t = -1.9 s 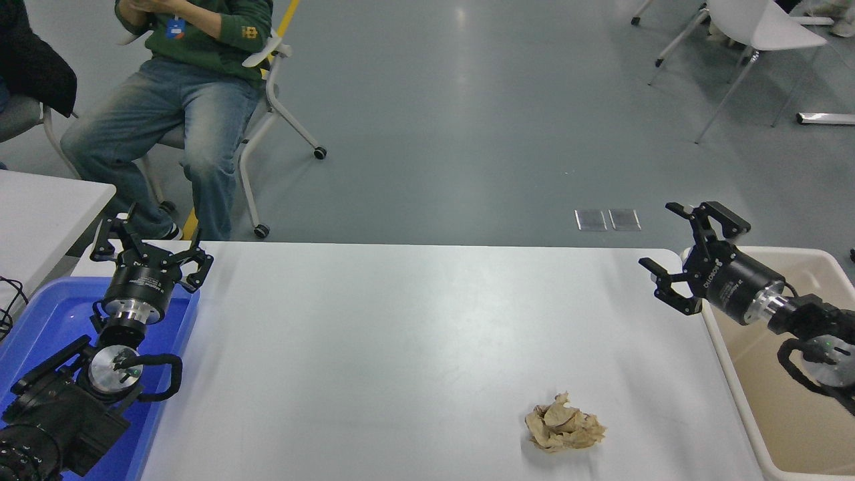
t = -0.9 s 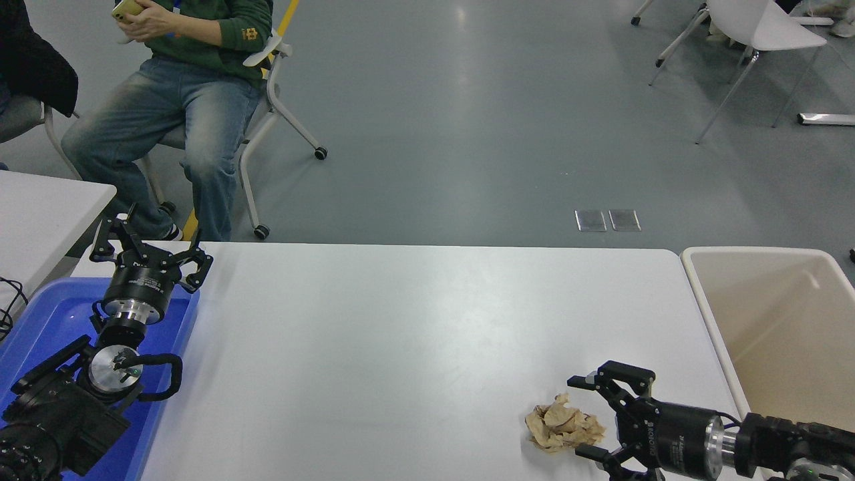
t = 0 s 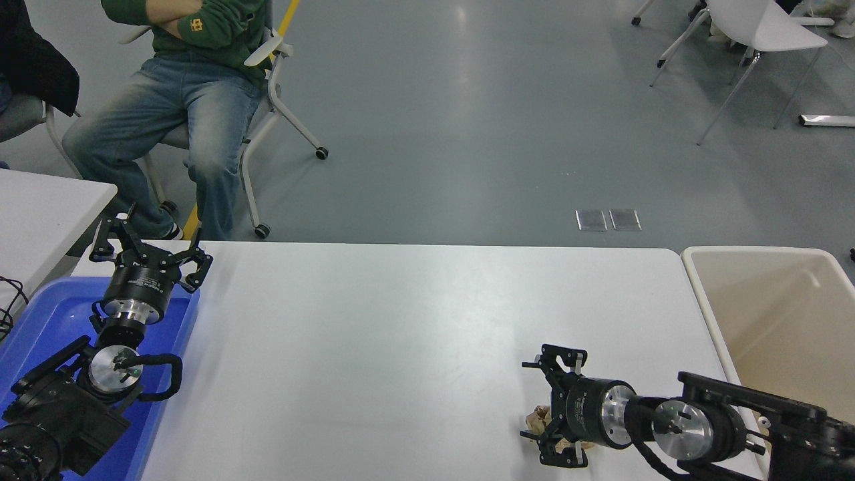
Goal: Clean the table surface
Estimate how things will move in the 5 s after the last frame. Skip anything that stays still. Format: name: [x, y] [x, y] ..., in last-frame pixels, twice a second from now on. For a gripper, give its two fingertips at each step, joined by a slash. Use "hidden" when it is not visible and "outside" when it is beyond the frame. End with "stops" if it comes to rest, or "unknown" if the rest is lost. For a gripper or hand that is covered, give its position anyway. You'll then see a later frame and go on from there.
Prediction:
crumpled brown paper: [564, 426] [564, 429] [568, 437] [576, 441] [581, 436] [594, 429] [603, 415] [616, 387] [656, 346] [723, 306] [799, 287]
robot's right gripper: [524, 359]/[520, 420] [547, 372]/[550, 433] [546, 390]/[561, 451] [549, 400]/[569, 459] [542, 414]/[555, 448] [551, 429]/[551, 429] [571, 426]/[571, 426] [574, 393]/[574, 393] [611, 345]/[611, 345] [677, 304]/[677, 304] [762, 280]/[762, 280]

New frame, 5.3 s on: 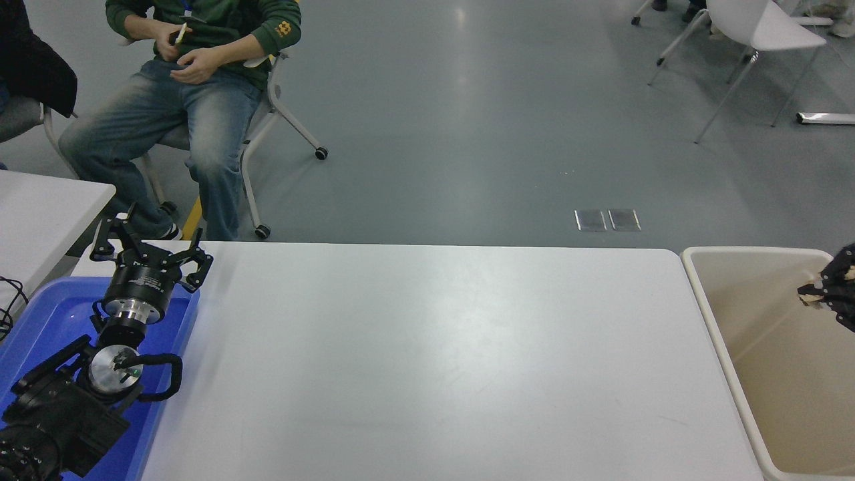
crumpled brown paper: [834, 286] [850, 314] [844, 340] [838, 336] [835, 337] [835, 342] hidden hidden hidden hidden hidden
robot's right gripper: [795, 281]/[795, 281] [818, 306]/[818, 306] [811, 336]/[811, 336] [795, 338]/[795, 338] [789, 338]/[789, 338] [779, 316]/[817, 361] [785, 316]/[824, 361] [789, 322]/[827, 368] [793, 304]/[830, 350] [805, 281]/[835, 329] [770, 231]/[762, 282]

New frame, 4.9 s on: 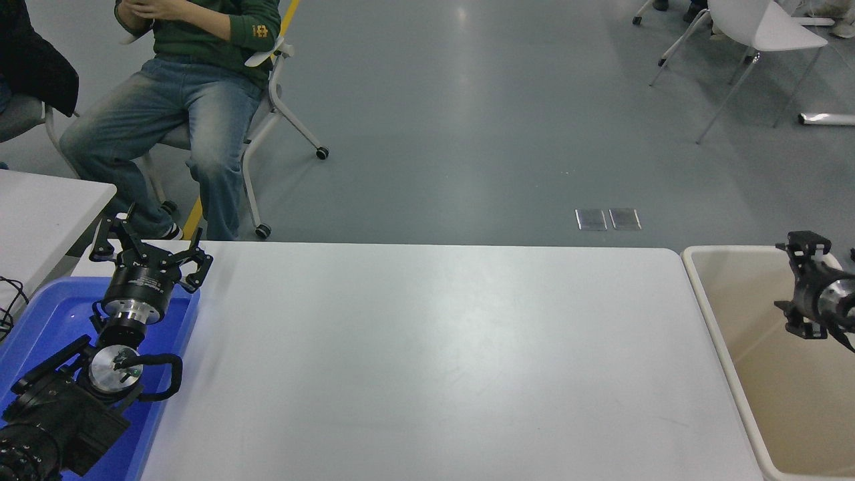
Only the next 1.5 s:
robot's right gripper: [787, 242]/[785, 294] [719, 189]/[690, 237] [672, 182]/[636, 224] [638, 178]/[599, 217]

